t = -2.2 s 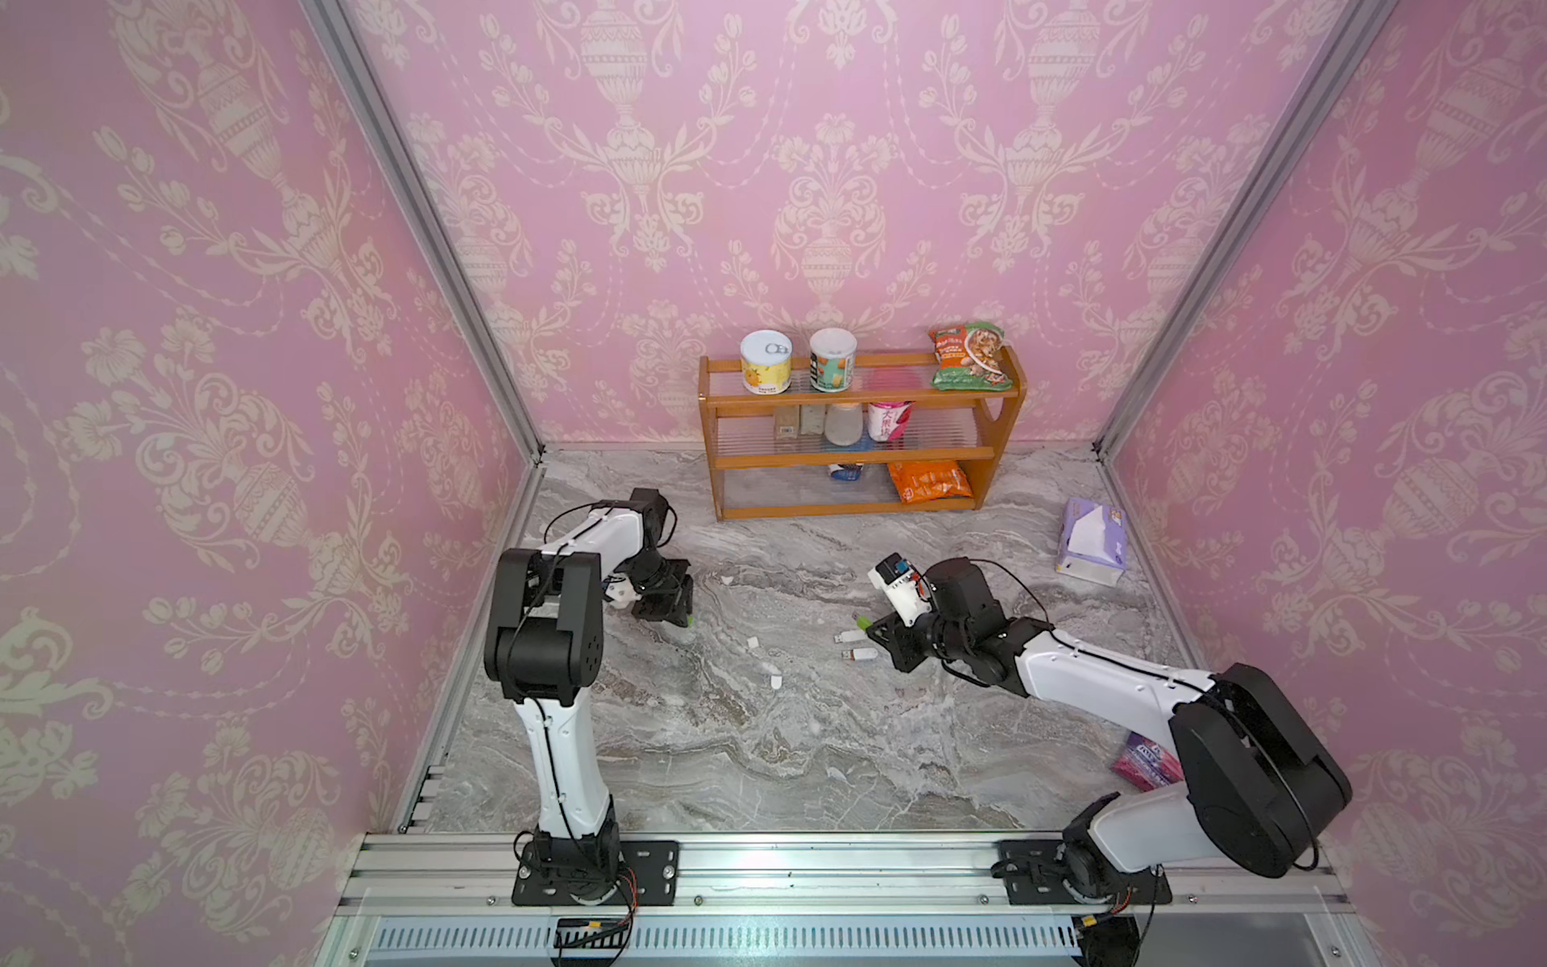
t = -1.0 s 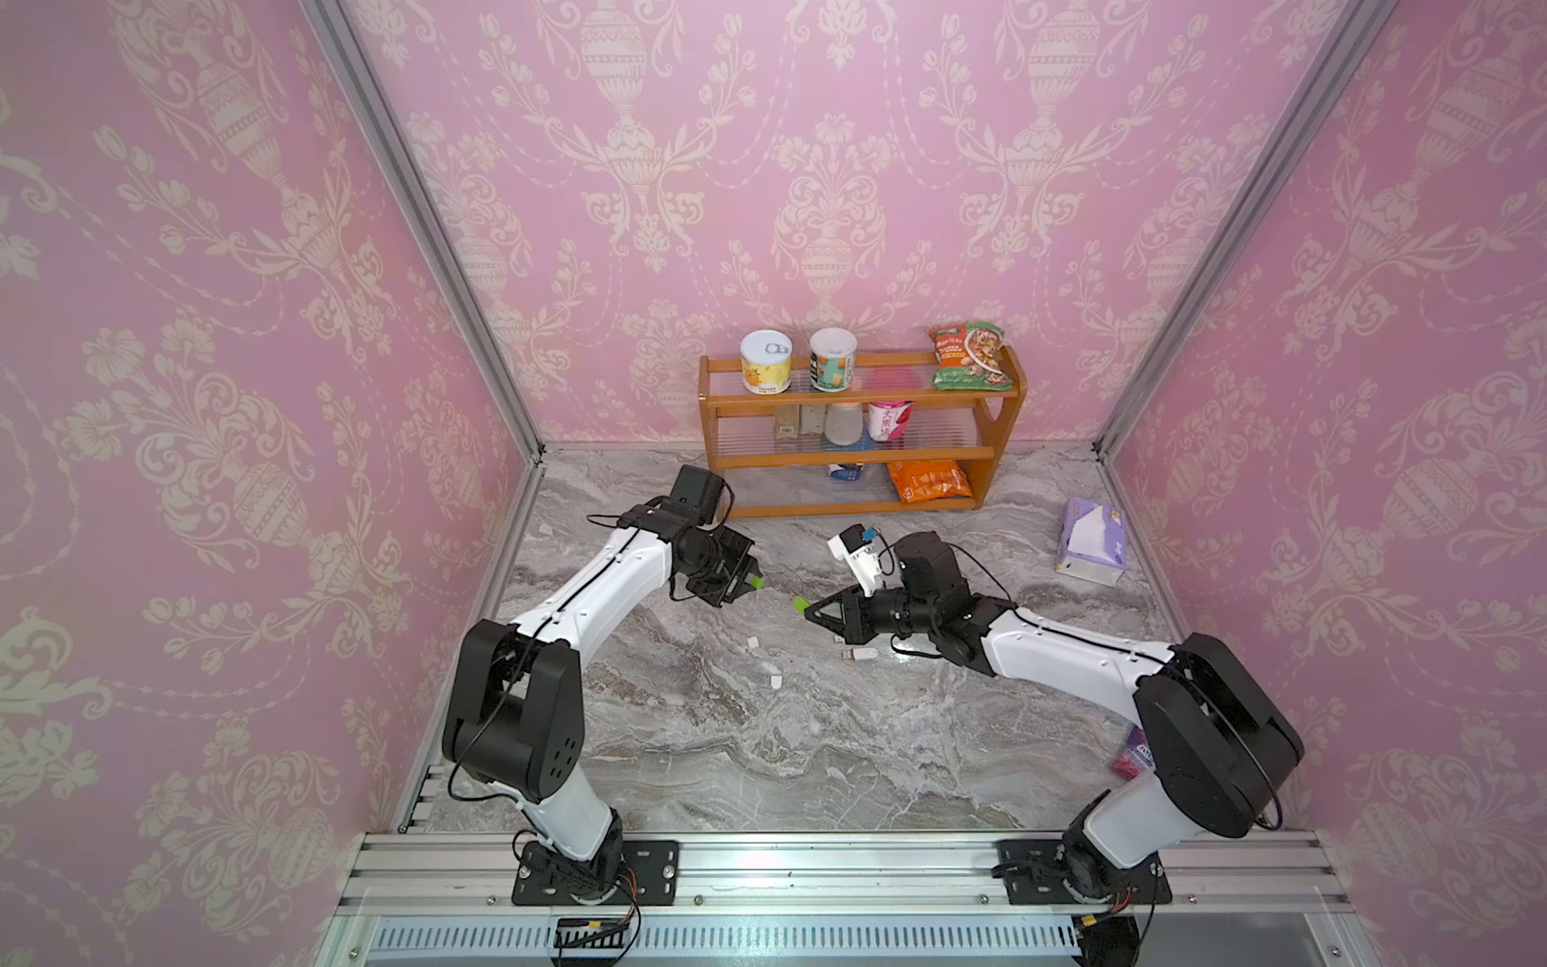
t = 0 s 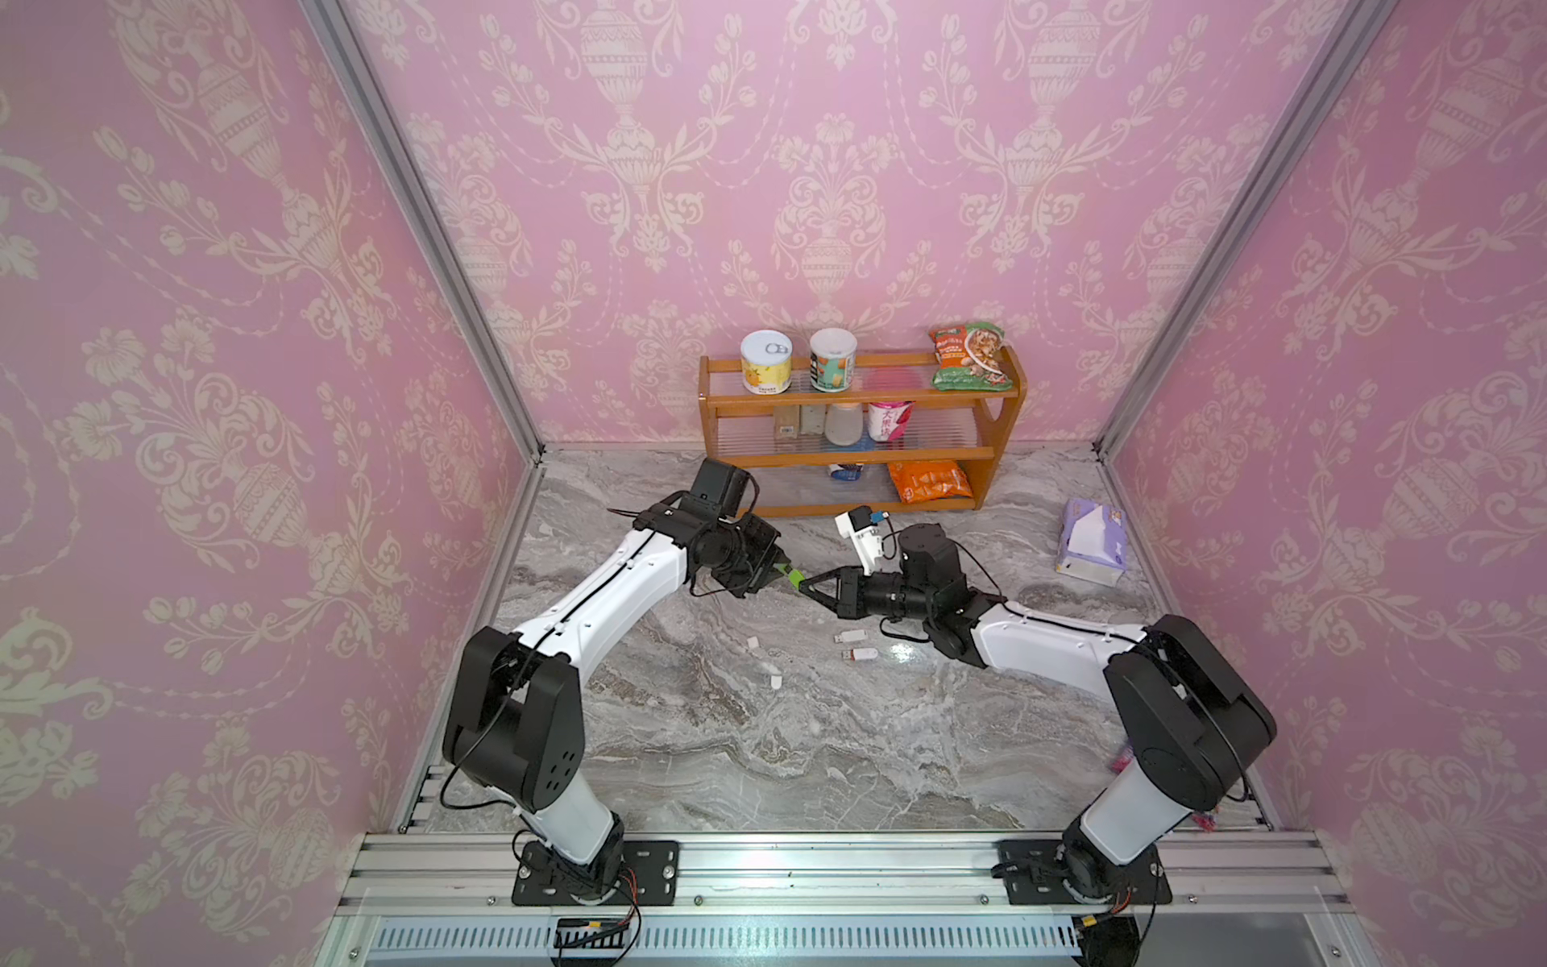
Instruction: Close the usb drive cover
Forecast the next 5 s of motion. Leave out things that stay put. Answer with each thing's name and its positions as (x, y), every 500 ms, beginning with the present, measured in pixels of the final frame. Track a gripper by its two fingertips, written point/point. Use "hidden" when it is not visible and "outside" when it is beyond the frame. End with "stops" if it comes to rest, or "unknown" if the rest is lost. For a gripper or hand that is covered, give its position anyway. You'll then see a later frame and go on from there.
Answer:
green USB drive: (798, 580) (804, 586) (806, 586) (809, 585) (812, 585) (813, 585) (816, 584) (817, 580) (822, 567) (829, 549) (838, 536)
green USB cap: (788, 573) (788, 569) (791, 568) (794, 569) (797, 570) (801, 571) (804, 573) (808, 571) (816, 560) (824, 542) (833, 528)
robot's left gripper: (783, 570)/(788, 562) (784, 569)/(789, 560) (787, 570)/(792, 561) (790, 570)/(795, 561) (794, 568)/(800, 559) (798, 570)/(803, 561) (800, 576)/(805, 567) (804, 567)/(811, 560) (810, 558)/(817, 551) (819, 542)/(827, 536) (825, 509)/(854, 494)
robot's right gripper: (800, 585)/(803, 585) (806, 593)/(808, 593) (809, 593)/(811, 593) (813, 591)/(815, 591) (814, 591)/(817, 591) (817, 591)/(819, 591) (819, 592)/(821, 592) (818, 582)/(820, 581) (822, 572)/(823, 572) (828, 557)/(830, 556) (837, 541)/(839, 540)

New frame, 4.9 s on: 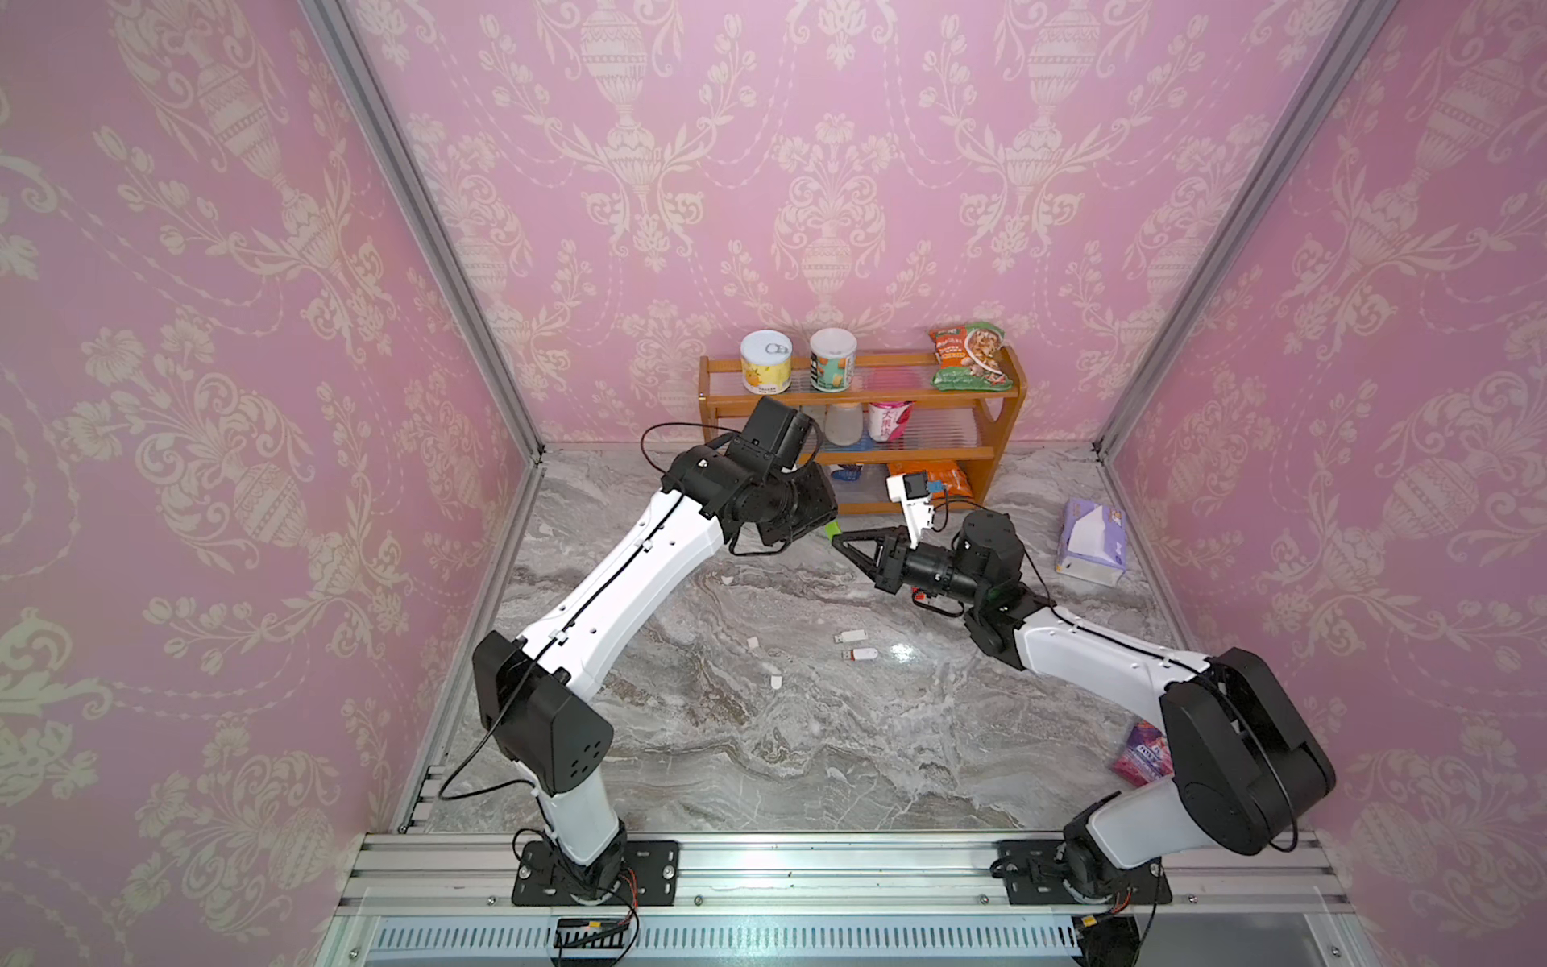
green USB drive: (834, 534) (853, 544) (884, 572) (893, 584) (896, 591) hidden hidden hidden hidden hidden hidden
green USB cap: (829, 527) (848, 534) (879, 564) (891, 578) (892, 595) hidden hidden hidden hidden hidden hidden
robot's left gripper: (820, 519)/(835, 510) (799, 505)/(861, 477) (745, 518)/(803, 486) (737, 520)/(793, 487) (730, 529)/(784, 495) (729, 527)/(782, 493) (702, 570)/(753, 542) (671, 619)/(712, 578) (645, 638)/(680, 590) (643, 638)/(677, 589) (635, 645)/(668, 595)
robot's right gripper: (834, 540)/(835, 538) (855, 553)/(857, 552) (890, 577)/(892, 579) (889, 588)/(891, 591) (891, 590)/(900, 601) (890, 584)/(907, 598) (853, 596)/(875, 592) (797, 635)/(816, 615) (760, 657)/(774, 628) (750, 664)/(761, 633) (744, 663)/(754, 631)

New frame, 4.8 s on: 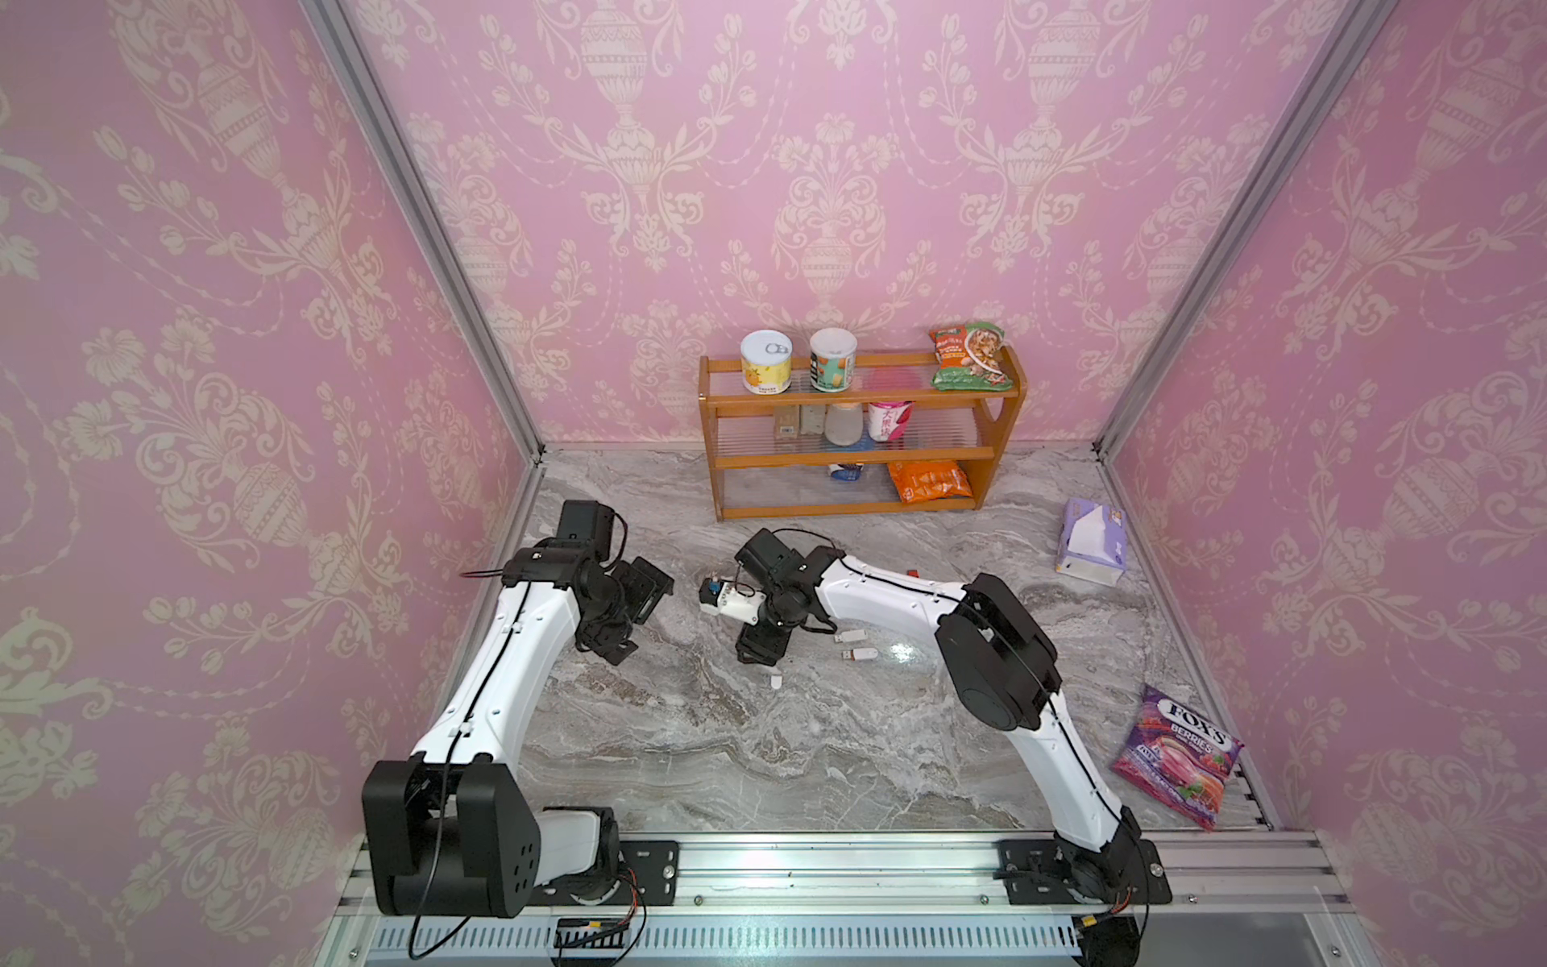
robot's left gripper: (636, 644)/(669, 594) (637, 645)/(670, 595) (637, 646)/(670, 596) (637, 647)/(670, 597) (640, 651)/(673, 601) (639, 650)/(672, 600) (638, 652)/(671, 602) (634, 652)/(666, 602) (656, 654)/(683, 606) (743, 605)/(763, 579) (784, 602)/(800, 586)
robot's right gripper: (743, 660)/(753, 628) (746, 664)/(755, 634) (747, 671)/(755, 644) (749, 683)/(758, 657) (740, 672)/(752, 650) (745, 671)/(755, 654) (738, 664)/(751, 650) (742, 659)/(750, 652) (782, 657)/(789, 650) (786, 621)/(791, 612) (785, 621)/(789, 612)

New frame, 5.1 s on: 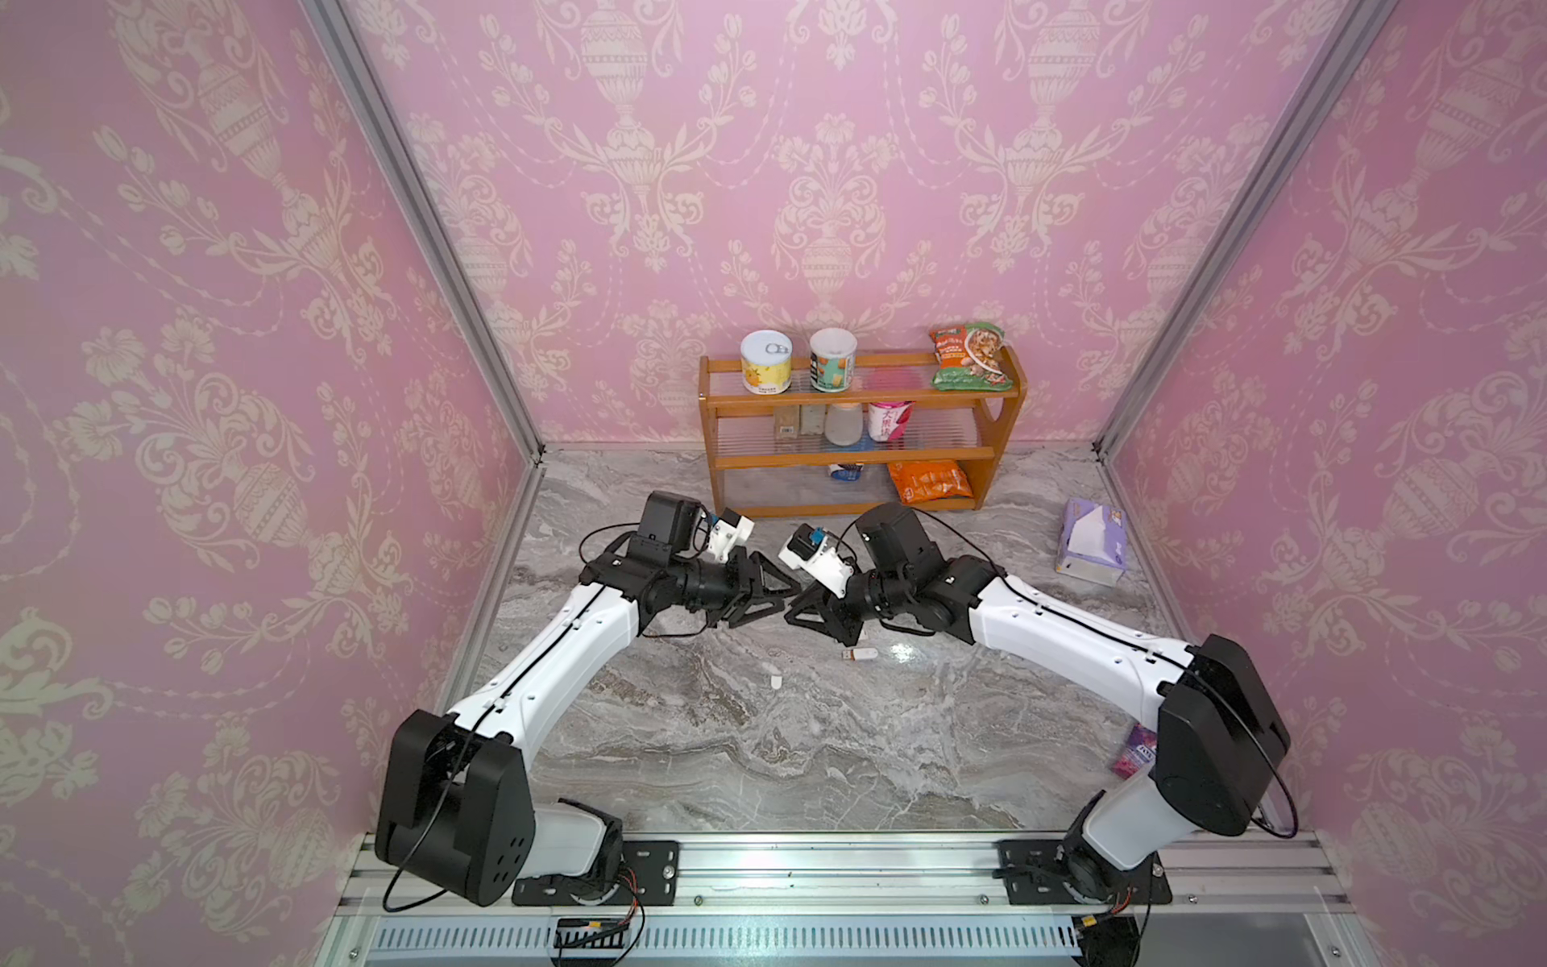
white USB cap: hidden hidden hidden hidden hidden (805, 607) (782, 603) (760, 600) stops
robot's left gripper: (785, 605)/(801, 589) (789, 619)/(803, 607) (794, 619)/(806, 608) (801, 615)/(810, 608) (804, 611)/(806, 609) (803, 610)/(806, 608) (771, 596)/(773, 593) (754, 601)/(756, 599) stops
robot's right gripper: (786, 618)/(791, 609) (797, 619)/(801, 610) (798, 621)/(802, 612) (799, 620)/(803, 611) (801, 615)/(806, 606) (797, 614)/(806, 596) (835, 604)/(854, 579) (854, 621)/(873, 601) (859, 637)/(876, 614) stops

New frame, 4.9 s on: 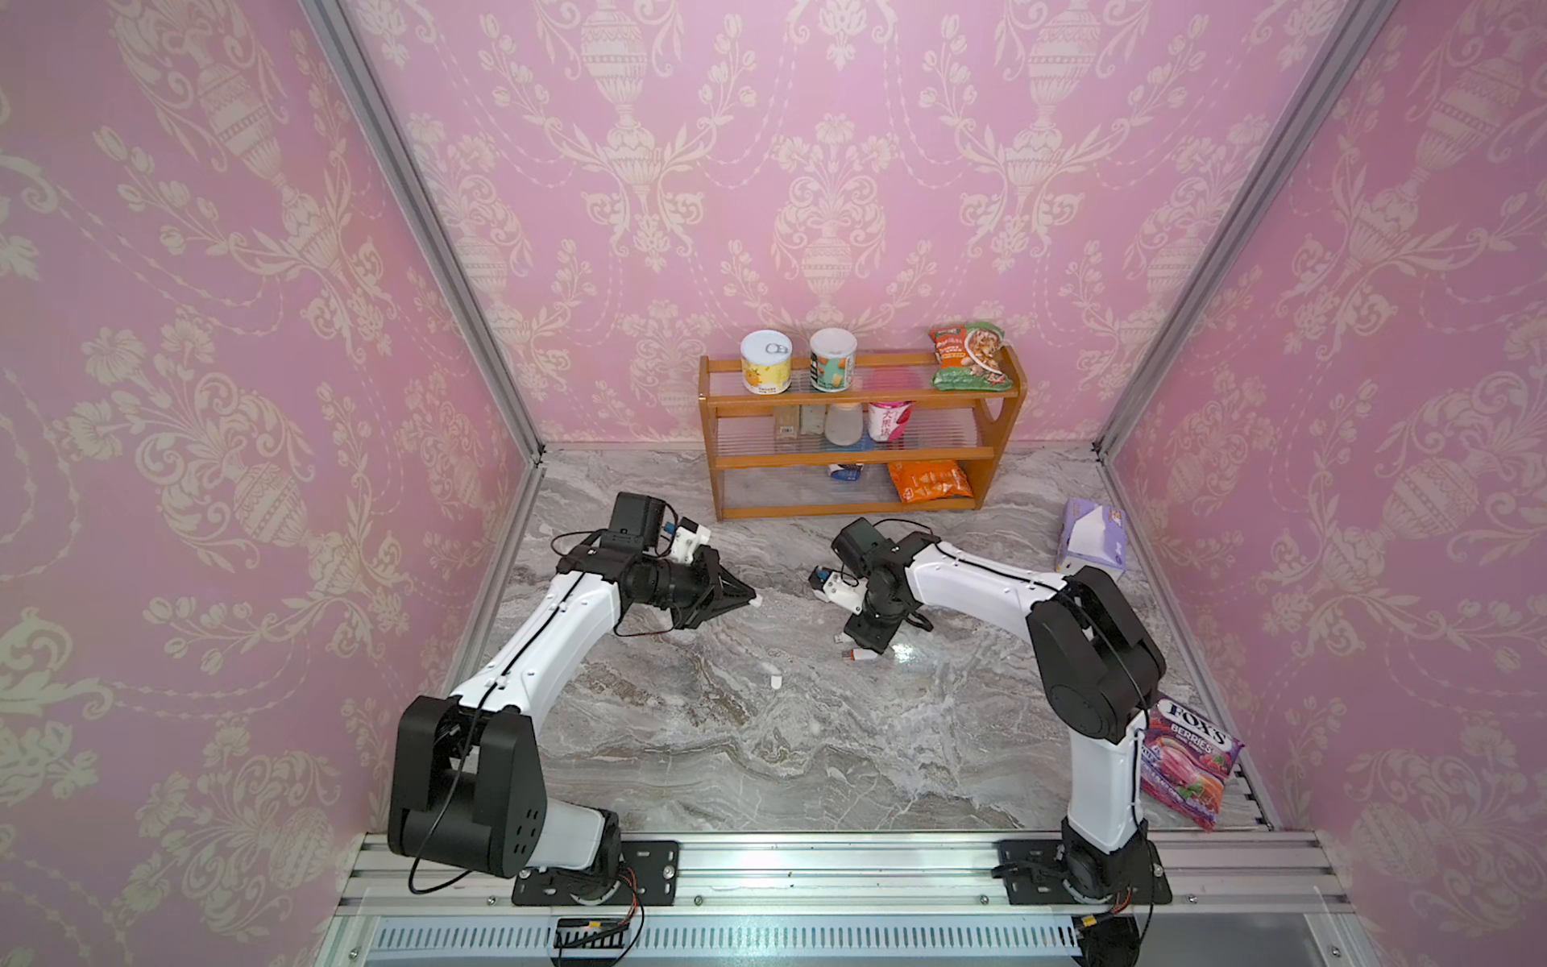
white USB drive: (851, 636) hidden hidden hidden (828, 621) (807, 614) stops
robot's right gripper: (862, 645)/(876, 620) (855, 647)/(868, 623) (852, 652)/(861, 633) (853, 648)/(857, 639) (840, 631)/(845, 622) (814, 629)/(818, 621) stops

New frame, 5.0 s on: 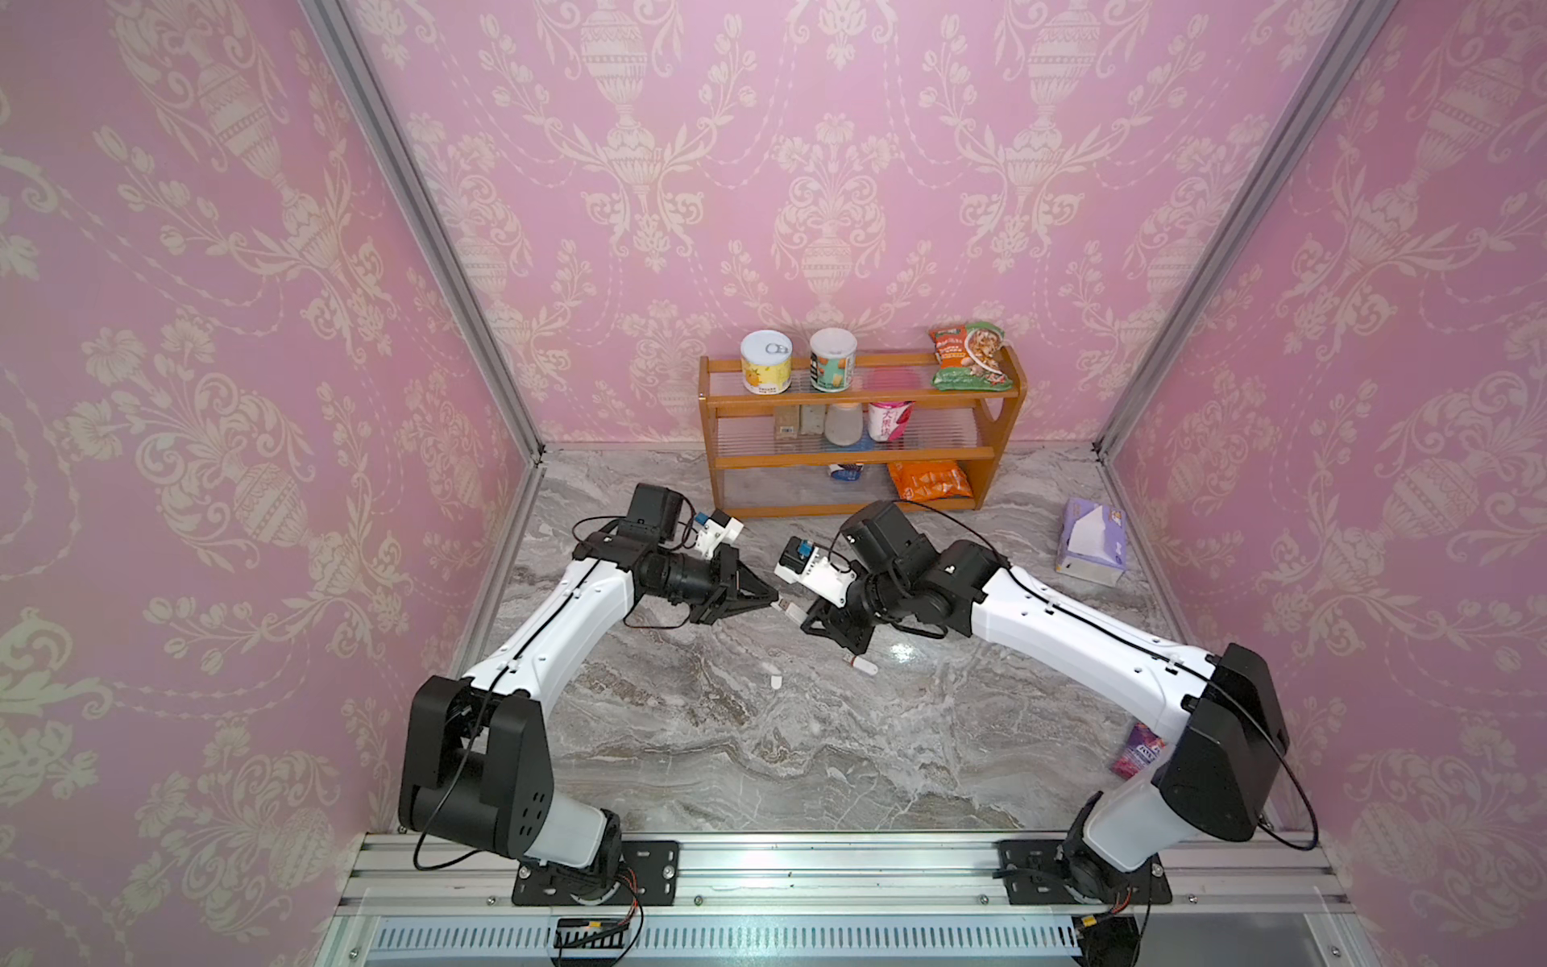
white USB cap: (778, 602) (778, 602) (778, 601) (781, 601) (788, 607) (800, 604) (812, 598) (817, 589) (819, 572) hidden hidden
white USB drive: (795, 614) (803, 624) (800, 620) (797, 612) (800, 614) (811, 611) (821, 605) (825, 597) (826, 581) (895, 570) (938, 592)
robot's left gripper: (775, 599)/(777, 597) (775, 599)/(777, 597) (775, 598)/(777, 596) (775, 596)/(777, 594) (785, 604)/(788, 603) (798, 597)/(800, 595) (811, 594)/(813, 593) (806, 576)/(809, 575) (774, 554)/(814, 530) (723, 554)/(768, 527) (720, 571)/(766, 544)
robot's right gripper: (804, 628)/(809, 618) (810, 640)/(814, 630) (807, 630)/(811, 621) (801, 623)/(806, 614) (809, 628)/(813, 619) (815, 621)/(820, 612) (827, 616)/(832, 606) (824, 604)/(829, 595) (822, 590)/(827, 581) (899, 588)/(908, 584) (947, 590)/(957, 588)

